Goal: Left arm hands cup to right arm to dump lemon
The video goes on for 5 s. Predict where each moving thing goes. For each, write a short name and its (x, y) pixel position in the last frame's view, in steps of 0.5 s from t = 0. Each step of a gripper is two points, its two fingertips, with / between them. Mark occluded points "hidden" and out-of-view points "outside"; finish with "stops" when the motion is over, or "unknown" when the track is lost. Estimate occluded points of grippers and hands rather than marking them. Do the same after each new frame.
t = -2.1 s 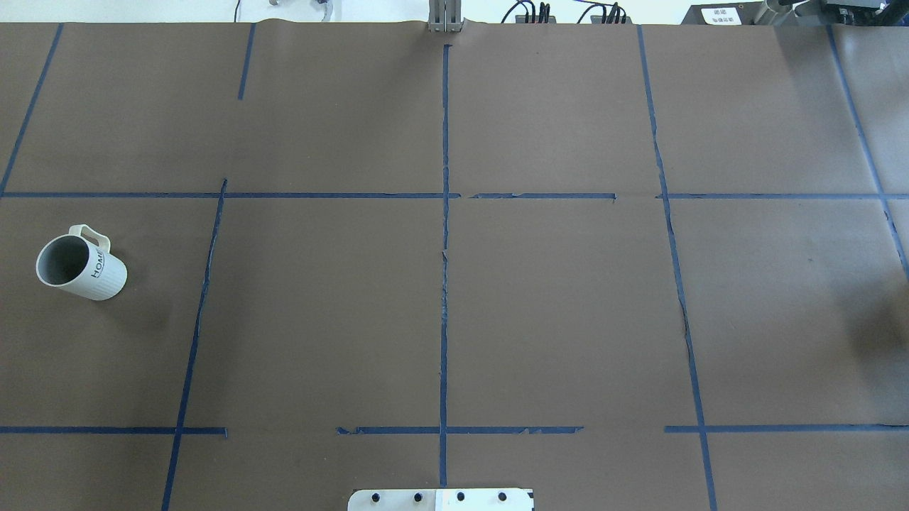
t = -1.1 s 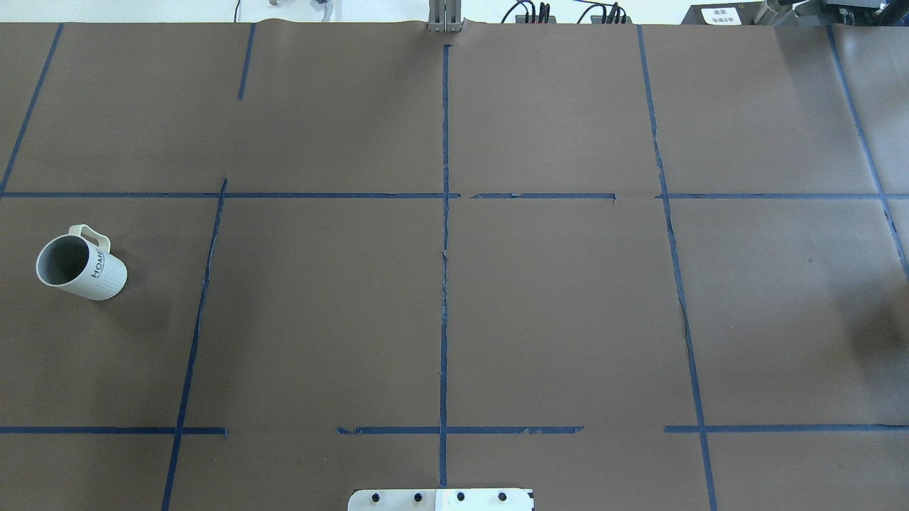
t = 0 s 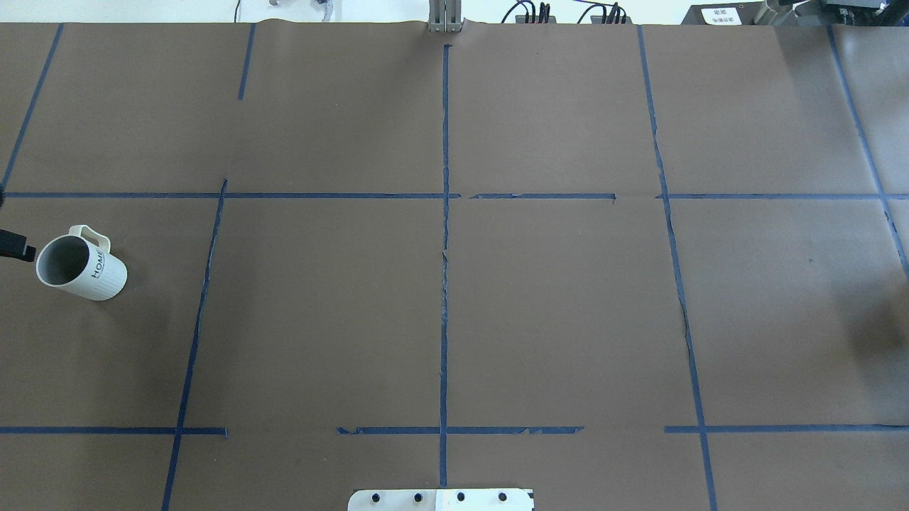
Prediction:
white mug: (82, 265) (82, 265) (83, 264) (89, 255) (129, 214) (168, 173) (237, 169) (311, 172) (375, 177) (411, 189) (437, 199)
yellow lemon: hidden hidden hidden hidden hidden hidden hidden hidden (379, 171) (415, 182) (440, 192)
robot's left gripper: outside/(25, 254) (4, 260)/(60, 260) (35, 260)/(56, 260) (44, 258)/(46, 258) (55, 215)/(58, 215) (120, 168)/(122, 168) (214, 162)/(216, 161) (297, 168)/(299, 167) (343, 181)/(345, 180) (377, 192)/(379, 191) (405, 207)/(407, 206)
robot's right gripper: outside outside outside outside outside (855, 167)/(889, 134) (710, 156)/(736, 117) (576, 168)/(603, 125) (462, 210)/(497, 166) (431, 230)/(472, 187) (430, 232)/(470, 190)

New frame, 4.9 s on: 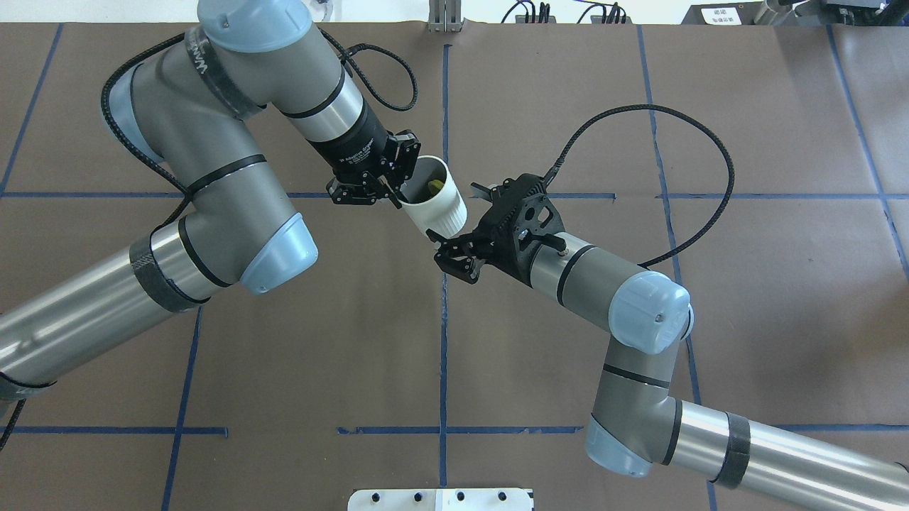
white mug: (433, 197) (447, 205) (452, 208) (455, 204) (459, 196) (480, 183) (608, 129) (739, 92) (881, 152) hidden hidden
yellow lemon: (436, 189) (450, 199) (456, 203) (460, 200) (465, 193) (487, 180) (613, 129) (742, 94) (891, 153) hidden hidden
robot's left gripper: (398, 203)/(400, 201) (413, 214)/(415, 213) (420, 221)/(422, 220) (402, 207)/(417, 197) (330, 172)/(386, 136) (278, 203)/(331, 191) (230, 204)/(281, 211) (219, 202)/(270, 210) stops
robot's right gripper: (430, 232)/(470, 190) (430, 233)/(471, 191) (430, 236)/(470, 193) (430, 233)/(467, 196) (434, 235)/(470, 199) (447, 213)/(484, 178) (549, 142)/(591, 116) (709, 114)/(757, 94) (843, 169)/(891, 155) outside outside

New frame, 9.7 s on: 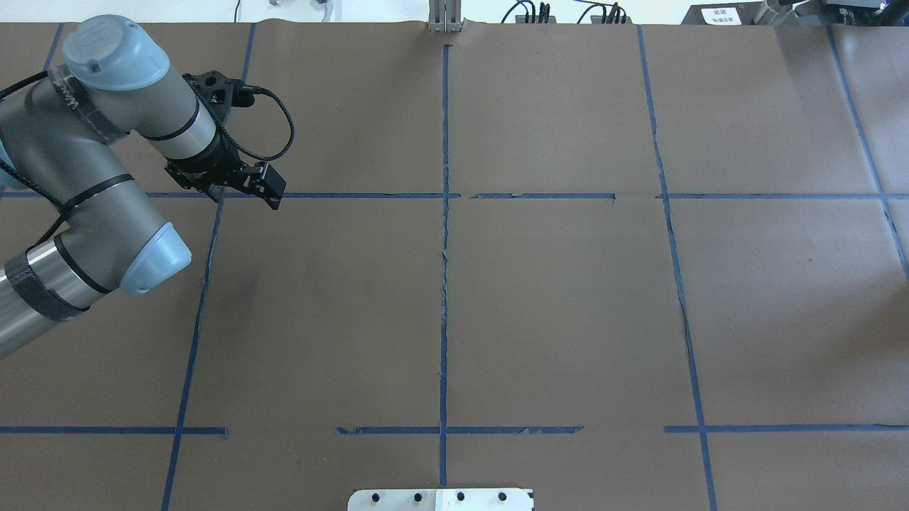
white mug: hidden hidden hidden hidden hidden (859, 97) (780, 87) (640, 84) (530, 124) (474, 145) (438, 155)
robot's left gripper: (223, 199)/(275, 205) (223, 199)/(275, 205) (223, 198)/(275, 205) (222, 199)/(274, 206) (223, 199)/(275, 205) (226, 198)/(278, 205) (230, 200)/(284, 206) (238, 199)/(293, 201) (269, 189)/(327, 180) (301, 172)/(361, 156) (337, 165)/(386, 146)
robot's right gripper: outside outside outside outside outside (880, 133)/outside (746, 117)/(785, 90) (610, 111)/(652, 84) (497, 150)/(541, 126) (442, 174)/(487, 151) (410, 180)/(456, 157)

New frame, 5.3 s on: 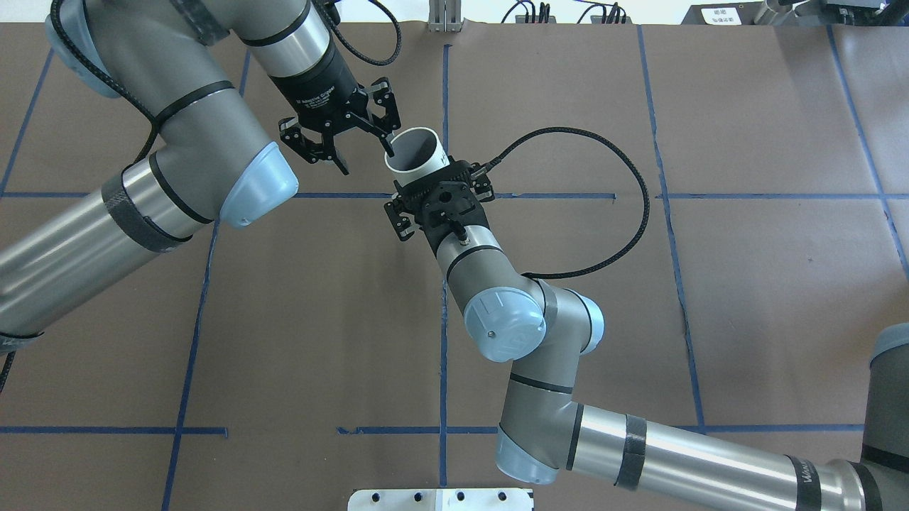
white mug: (418, 160) (411, 172) (409, 172) (407, 170) (406, 172) (408, 174) (413, 169) (394, 144) (329, 115) (253, 113) (164, 147)
robot's left gripper: (347, 170)/(390, 153) (354, 171)/(390, 157) (358, 174)/(389, 162) (369, 185)/(392, 176) (372, 186)/(389, 180) (377, 185)/(379, 184) (384, 173)/(386, 172) (368, 143)/(370, 142) (308, 102)/(311, 101) (218, 99)/(220, 98) (137, 125)/(140, 124)
robot's right gripper: (400, 183)/(447, 161) (393, 195)/(440, 173) (391, 194)/(439, 172) (388, 193)/(436, 171) (387, 193)/(435, 171) (389, 198)/(441, 174) (389, 203)/(441, 178) (388, 209)/(440, 184) (387, 203)/(440, 178) (408, 155)/(460, 128) (535, 102)/(585, 80)

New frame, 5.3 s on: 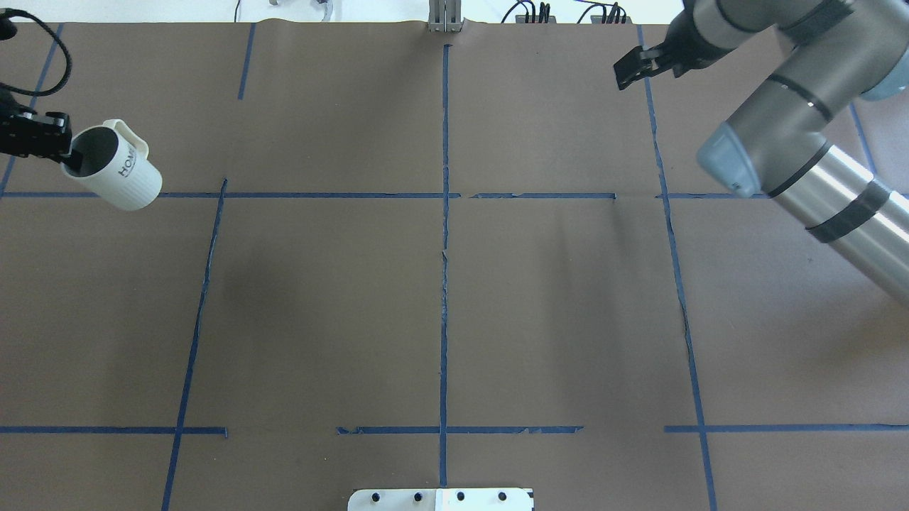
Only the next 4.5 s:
white mug: (114, 166) (52, 213) (64, 234) (73, 244) (79, 252) stops
robot's left gripper: (77, 161)/(79, 161) (4, 208)/(7, 208) (24, 229)/(27, 230) (43, 244)/(46, 244) (41, 248)/(51, 249) outside outside outside outside outside
robot's right gripper: (621, 86)/(672, 74) (771, 75)/(822, 62) (875, 92)/outside (893, 110)/outside (896, 115)/outside (899, 120)/outside outside outside outside outside

